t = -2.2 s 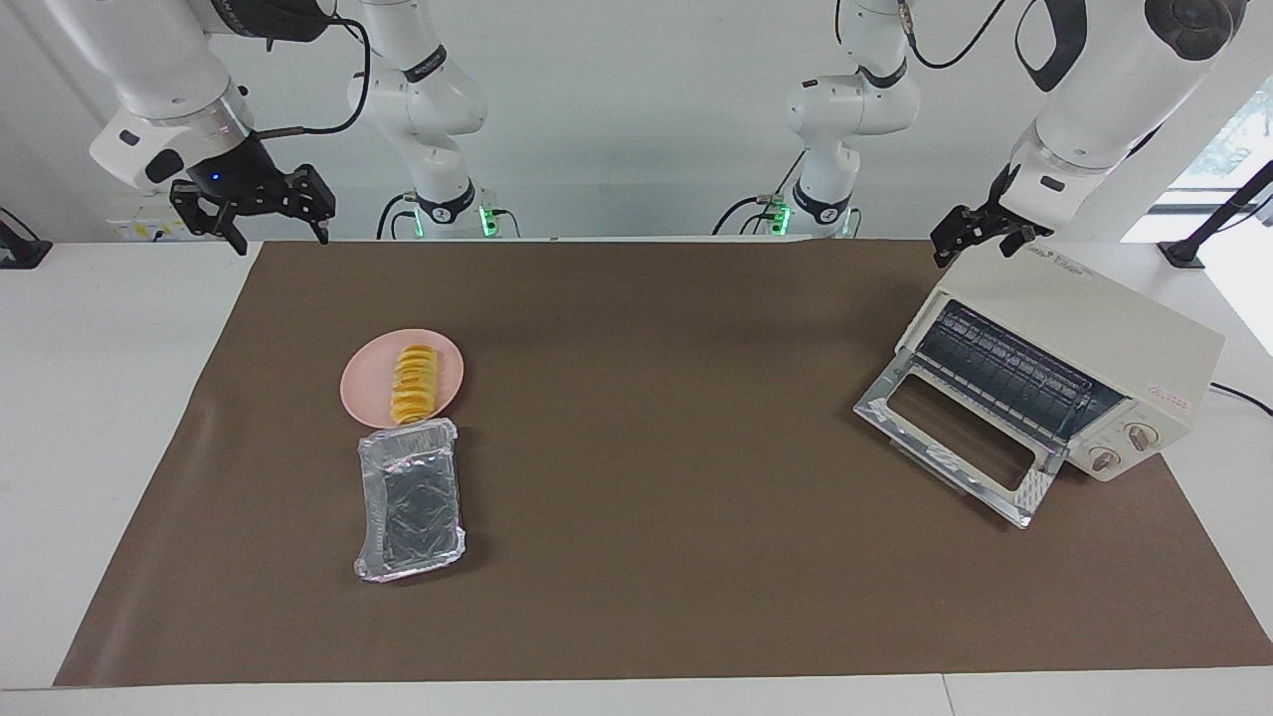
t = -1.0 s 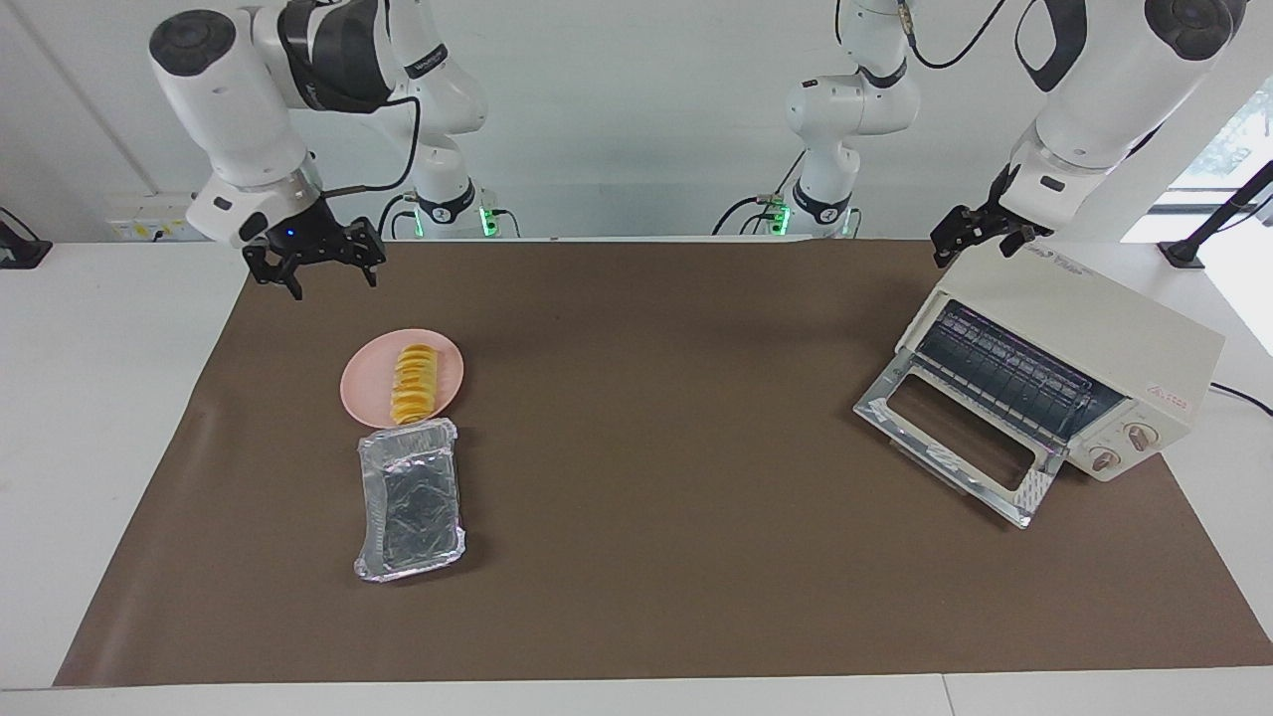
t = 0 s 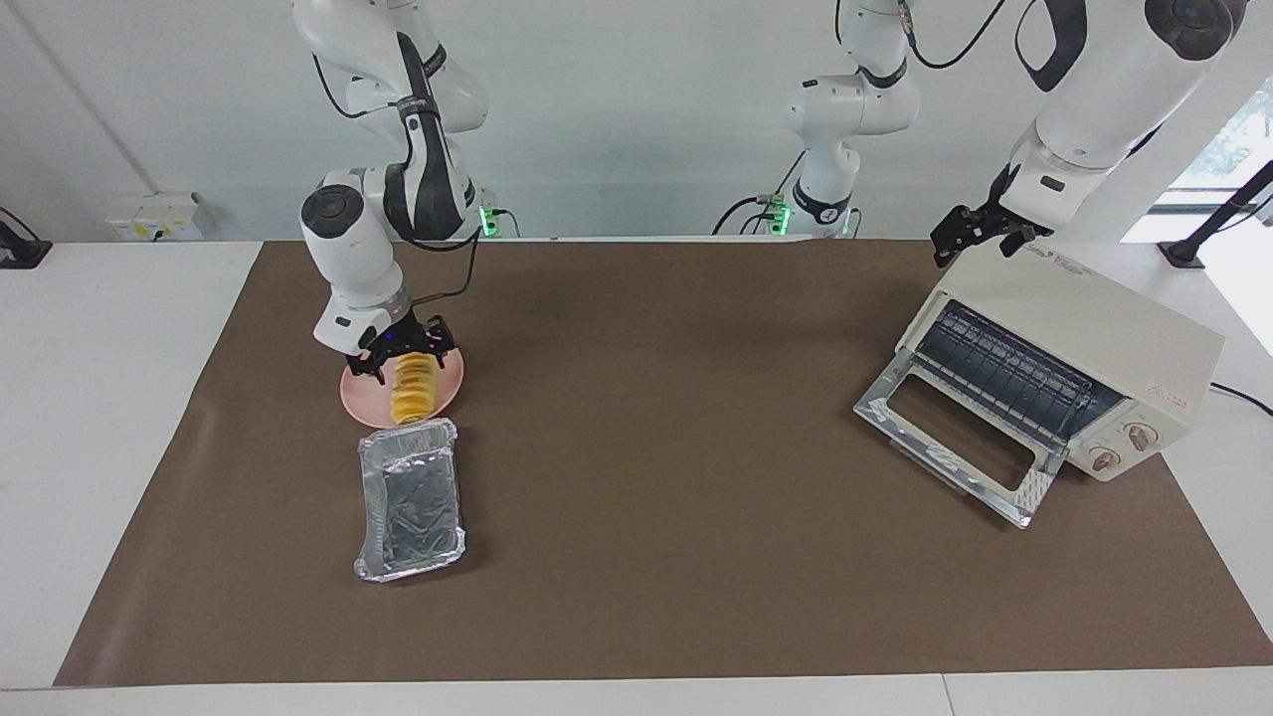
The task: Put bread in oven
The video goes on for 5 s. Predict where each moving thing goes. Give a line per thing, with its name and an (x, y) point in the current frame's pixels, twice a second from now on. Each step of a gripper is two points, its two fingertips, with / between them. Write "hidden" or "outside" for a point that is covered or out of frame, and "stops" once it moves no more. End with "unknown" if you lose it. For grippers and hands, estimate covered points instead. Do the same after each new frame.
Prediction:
yellow ridged bread: (414, 384) (414, 384) (416, 384) (413, 381) (402, 381) (398, 425) (412, 493) (411, 508) stops
robot's right gripper: (384, 381)/(439, 366) (395, 391)/(448, 376) (403, 395)/(437, 385) (414, 390)/(425, 387) (392, 383)/(400, 381) (381, 438)/(390, 435) (413, 510)/(421, 507) (400, 515)/(423, 507) (351, 493)/(416, 472) (316, 514)/(382, 492) (331, 525)/(380, 509)

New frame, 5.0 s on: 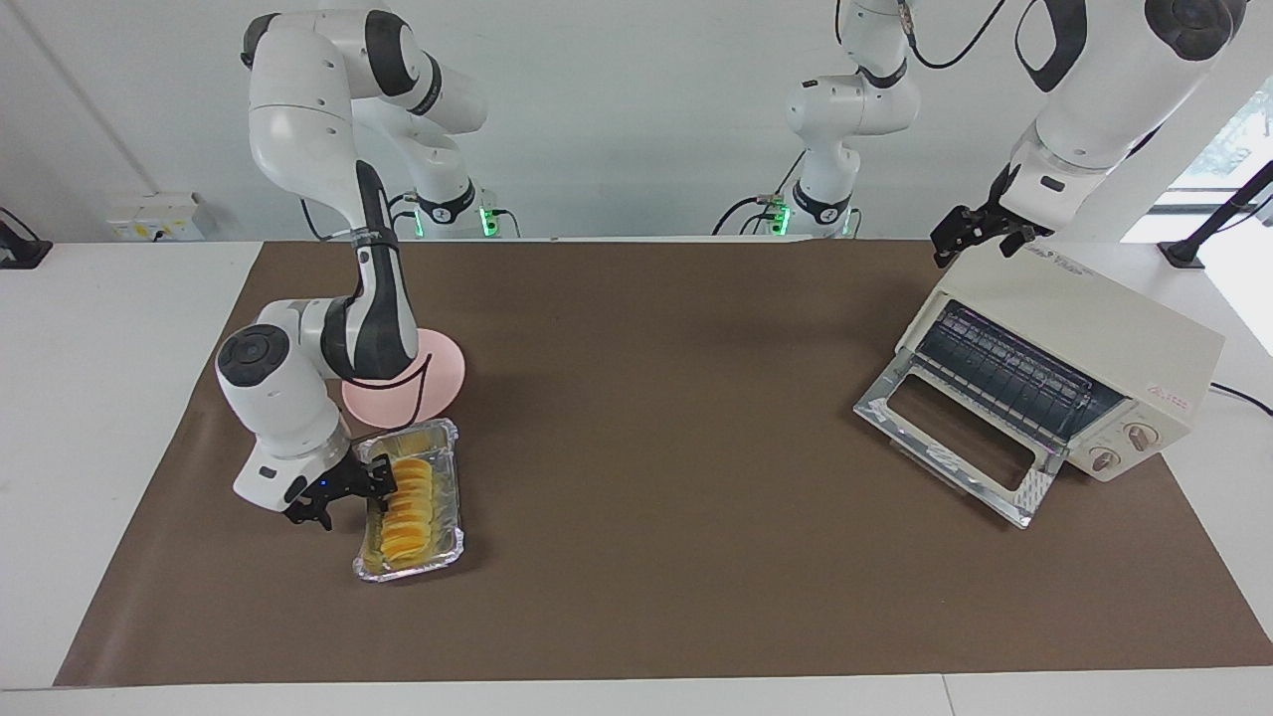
yellow ridged bread: (408, 511) (401, 510) (398, 501) (485, 446) (642, 390) (674, 409) stops
aluminium foil tray: (408, 499) (404, 498) (405, 489) (496, 434) (656, 378) (687, 399) stops
robot's left gripper: (945, 262)/(1006, 251) (945, 262)/(1006, 251) (945, 262)/(1006, 251) (945, 262)/(1006, 251) (945, 262)/(1006, 251) (945, 262)/(1006, 251) (945, 262)/(1006, 251) (945, 262)/(1006, 251) (945, 262)/(1006, 251) (944, 262)/(1006, 251) (873, 253)/(939, 250)
robot's right gripper: (328, 525)/(381, 508) (362, 518)/(363, 517) (362, 497)/(363, 497) (468, 406)/(469, 406) (614, 383)/(615, 383) (643, 407)/(644, 407) (649, 408)/(654, 407) (598, 398)/(648, 398) (409, 403)/(475, 391) (335, 316)/(404, 299) (303, 259)/(374, 246)

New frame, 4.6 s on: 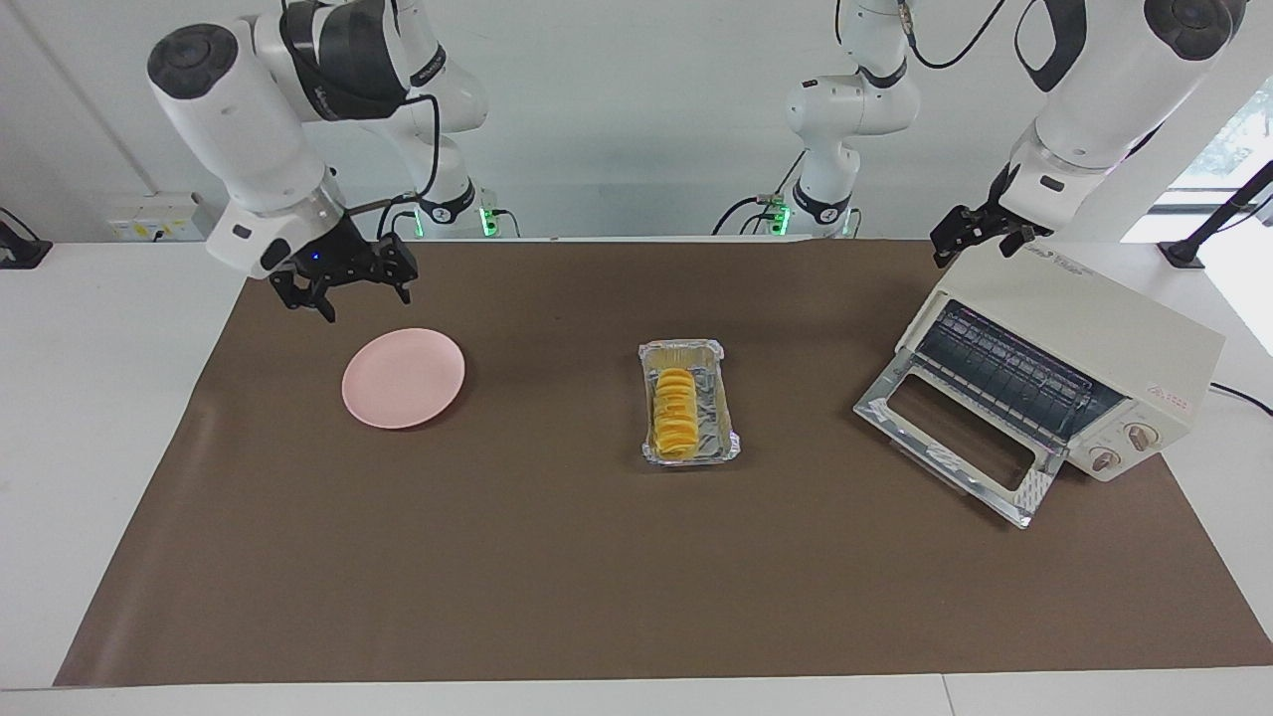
yellow ridged bread: (676, 412) (676, 412) (676, 412) (676, 412) (676, 412) (676, 412) (677, 411) (746, 418) (888, 429) (965, 414) (990, 390)
aluminium foil tray: (686, 402) (686, 402) (686, 402) (686, 402) (686, 402) (686, 402) (688, 402) (756, 409) (895, 418) (973, 404) (998, 382)
robot's left gripper: (942, 261)/(1004, 251) (859, 255)/(925, 252) (781, 270)/(847, 270) (642, 375)/(700, 371) (616, 408)/(667, 401) (635, 409)/(656, 406) (644, 405)/(645, 404) (688, 410)/(689, 410) (890, 442)/(891, 441) (938, 419)/(939, 418) (973, 394)/(973, 393)
robot's right gripper: (329, 300)/(398, 283) (298, 260)/(369, 247) (280, 265)/(352, 255) stops

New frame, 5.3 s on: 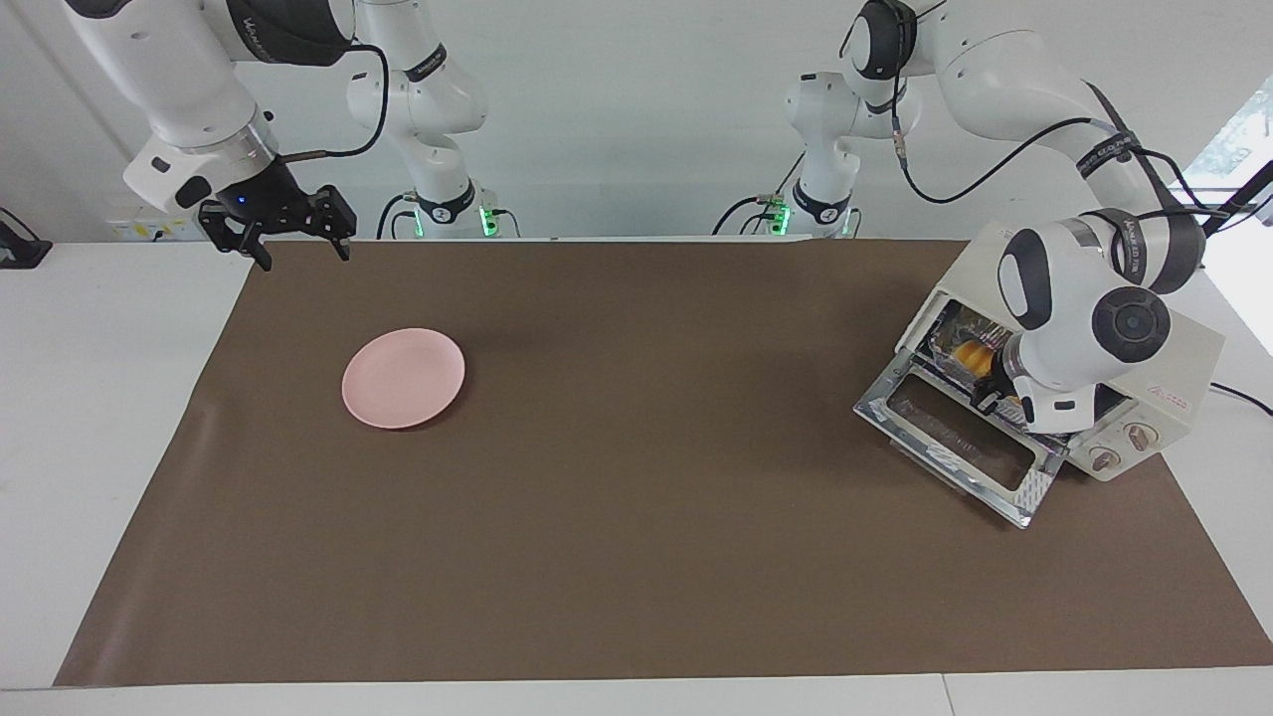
robot's left gripper: (986, 389)/(987, 388) (989, 392)/(989, 391) (991, 403)/(1007, 382) (991, 418)/(1027, 376) (1005, 367)/(1060, 340) (998, 274)/(1061, 261) (980, 253)/(1043, 245) (970, 250)/(1033, 243) (950, 256)/(1012, 252) stops

